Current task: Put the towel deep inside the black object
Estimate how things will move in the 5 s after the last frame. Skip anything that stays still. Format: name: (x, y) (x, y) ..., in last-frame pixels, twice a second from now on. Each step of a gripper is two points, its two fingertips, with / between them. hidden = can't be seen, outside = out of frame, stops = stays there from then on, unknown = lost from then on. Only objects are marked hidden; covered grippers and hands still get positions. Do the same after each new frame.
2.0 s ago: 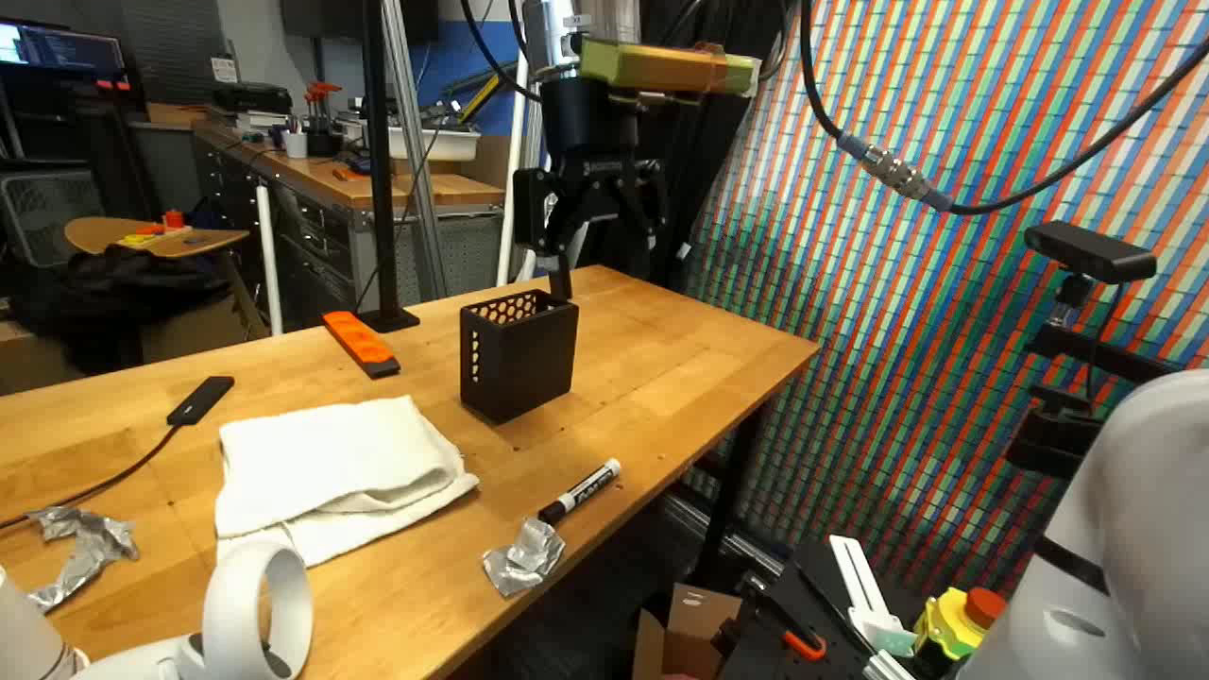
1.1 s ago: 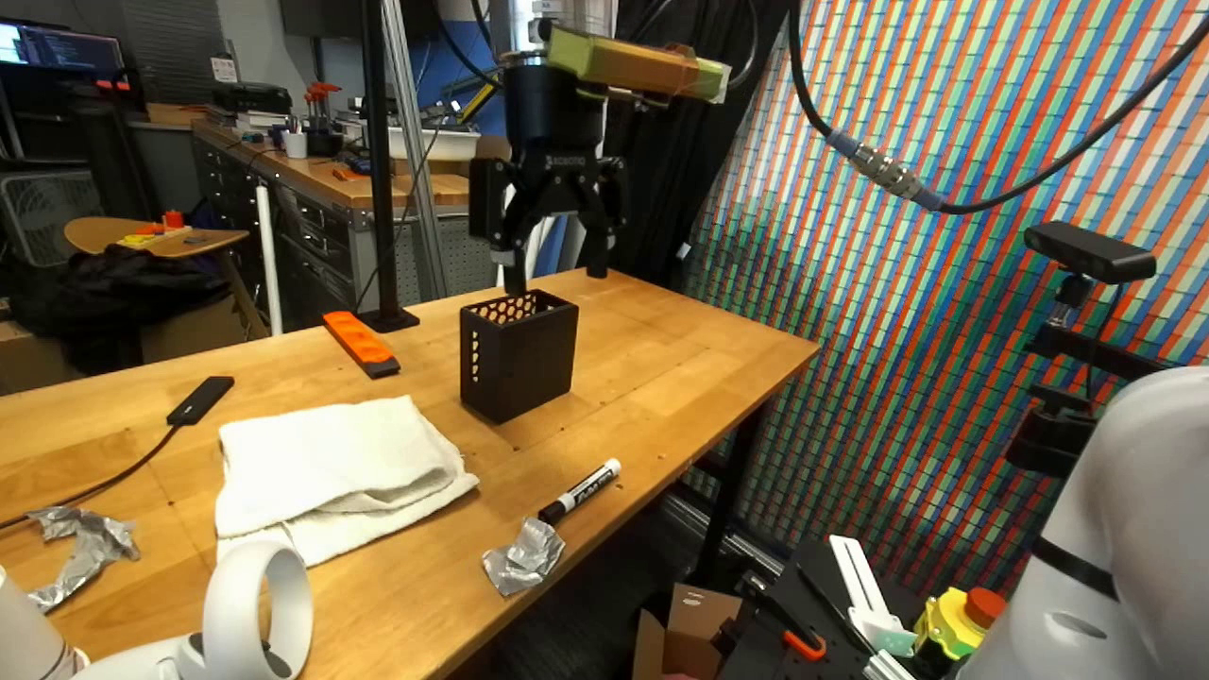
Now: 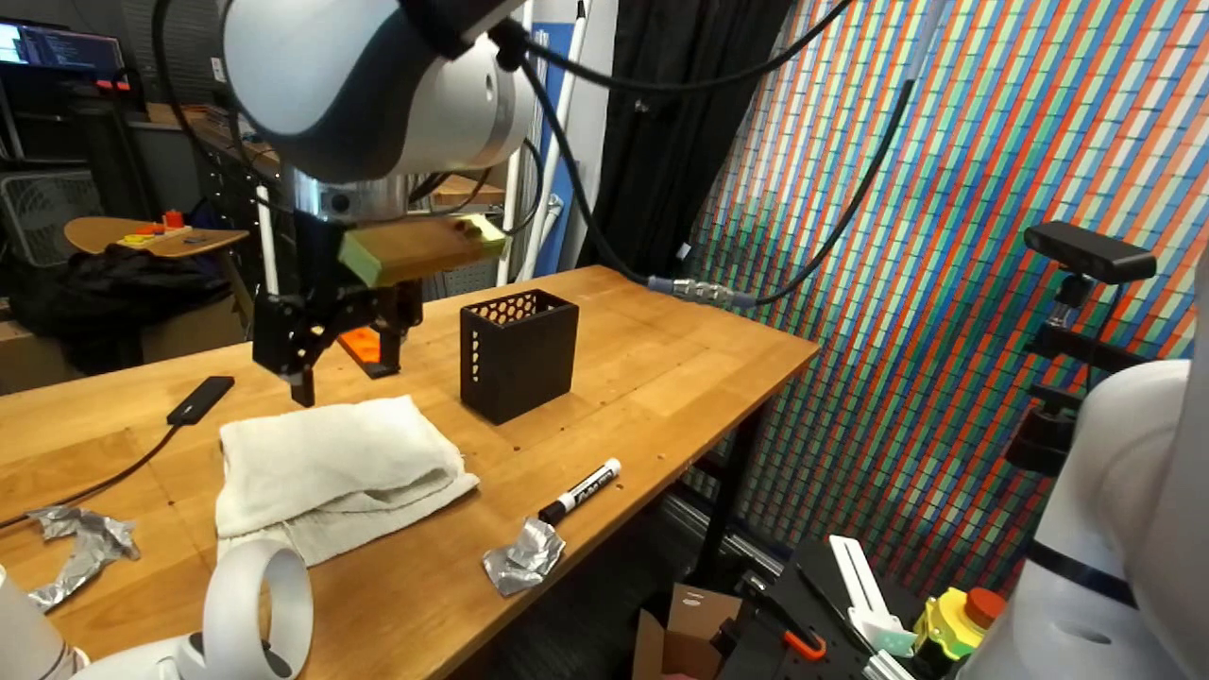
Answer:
white towel: (336, 478) (337, 478) (348, 482) (401, 492) (417, 392) (472, 304) (520, 274) (527, 306) stops
gripper: (386, 366)/(309, 401) (370, 440)/(304, 489) (362, 478)/(320, 511) (394, 499)/(387, 504) (405, 391)/(396, 394) (468, 273)/(462, 274) (517, 270)/(511, 273) (532, 330)/(526, 333) (539, 327)/(534, 329) (536, 321)/(512, 332) (534, 267)/(488, 285)

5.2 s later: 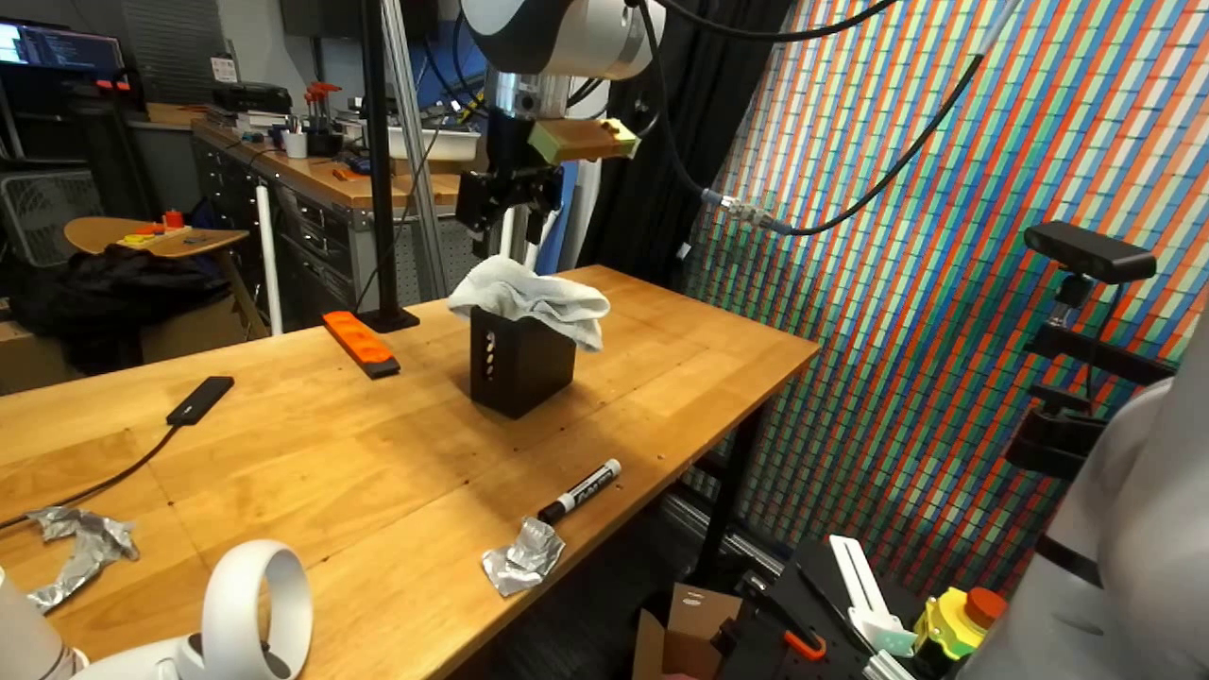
white towel: (531, 300) (531, 300) (531, 300) (530, 300) (530, 304) (530, 311) (528, 321) (523, 331) (512, 335) stops
gripper: (531, 243)/(484, 258) (515, 243)/(493, 250) (523, 254)/(522, 254) (522, 283)/(521, 283) (532, 294)/(532, 294) (534, 313)/(533, 314) (534, 333)/(534, 334) (525, 356)/(524, 356) (516, 363)/(516, 363) (510, 311)/(510, 311) (548, 279)/(547, 279)

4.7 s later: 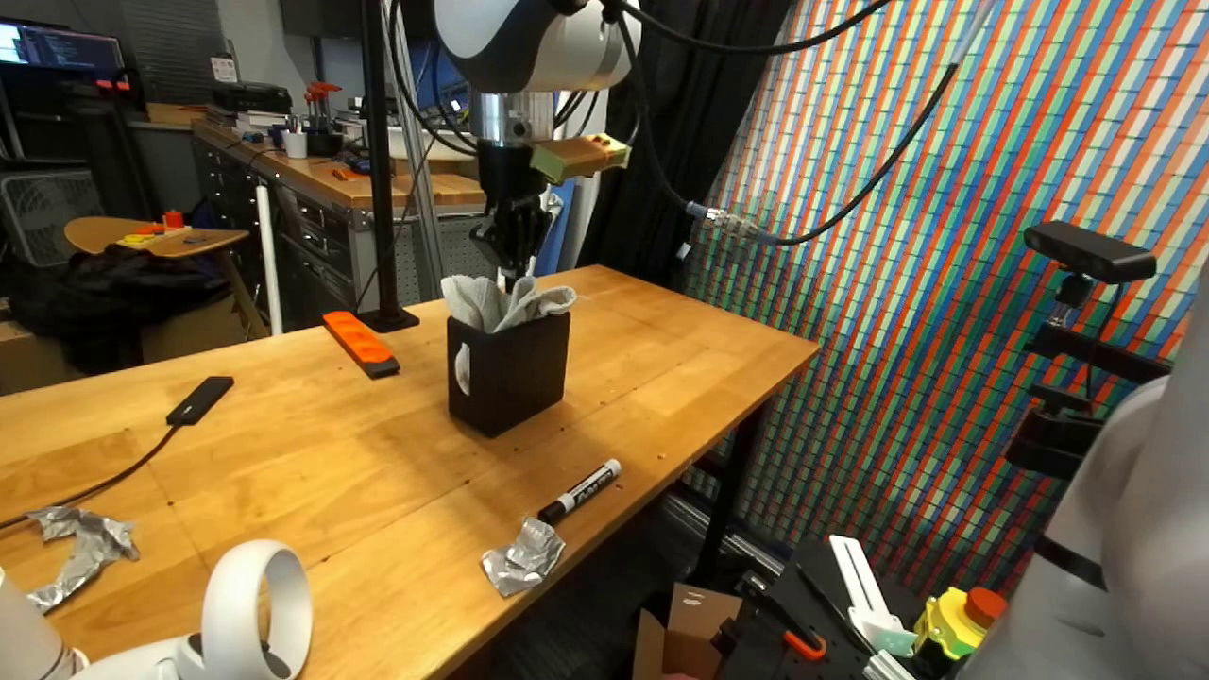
white towel: (504, 329) (504, 329) (504, 329) (504, 329) (504, 328) (503, 328) (503, 327) (501, 330) (499, 335) (496, 341) (487, 355)
gripper: (517, 293)/(517, 293) (561, 275)/(560, 275) (588, 282)/(587, 282) (600, 299)/(600, 300) (594, 303)/(594, 303) (589, 302)/(588, 303) (571, 292)/(570, 292) (547, 289)/(546, 289) (521, 306)/(521, 306) (505, 317)/(505, 318) (499, 353)/(498, 353)

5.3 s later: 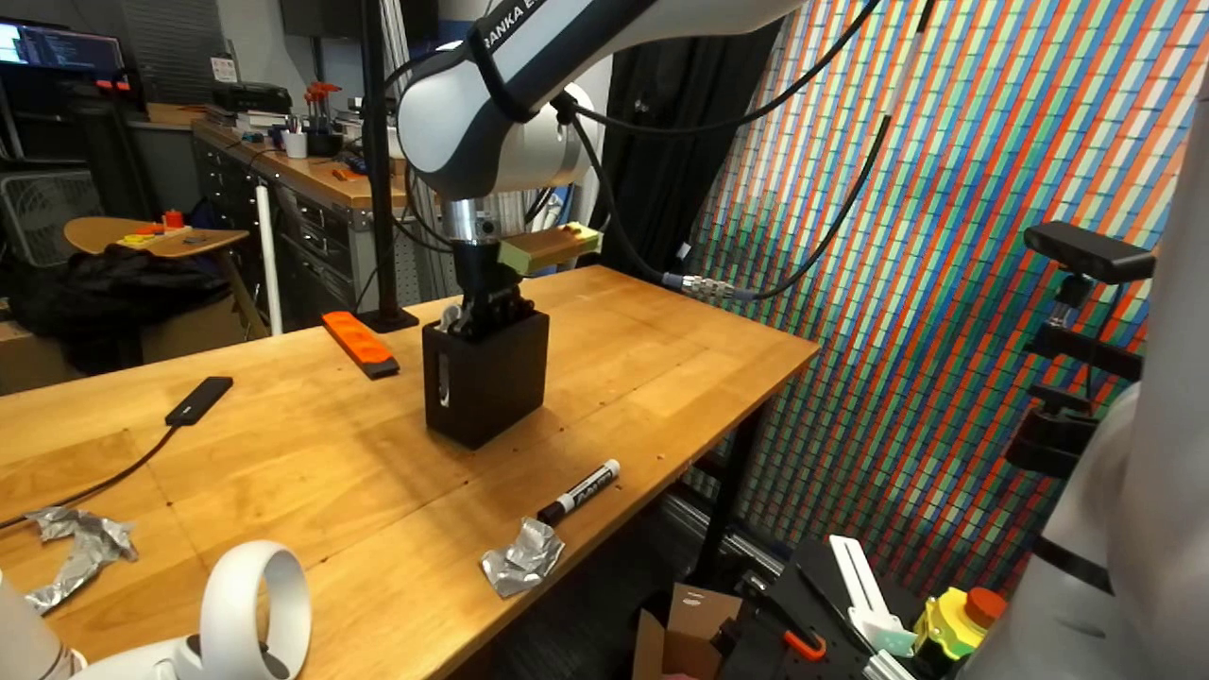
gripper: (503, 382)/(502, 382) (503, 379)/(502, 380) (488, 295)/(488, 295) (473, 267)/(472, 267) (457, 278)/(456, 279) (456, 297)/(455, 297) (461, 317)/(461, 317) (475, 332)/(474, 332) (485, 349)/(485, 349) (495, 374)/(495, 375) (505, 394)/(504, 394)

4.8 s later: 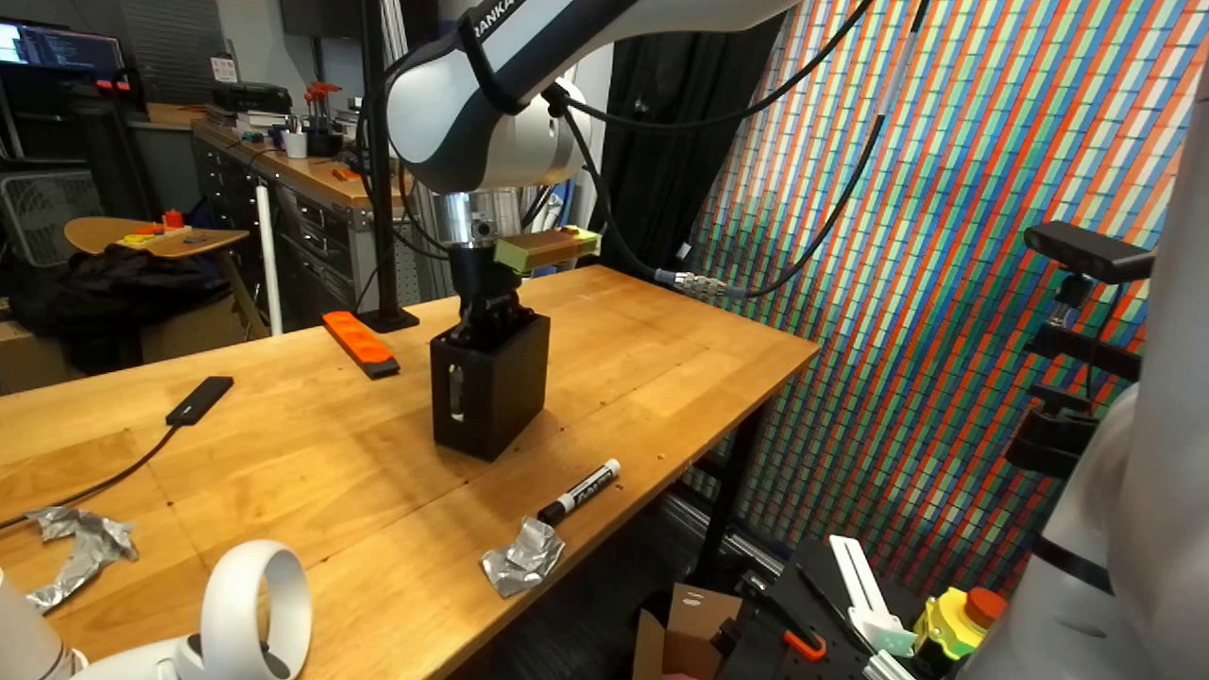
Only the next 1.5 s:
gripper: (504, 393)/(503, 393) (504, 392)/(504, 393) (494, 322)/(493, 322) (495, 253)/(493, 253)

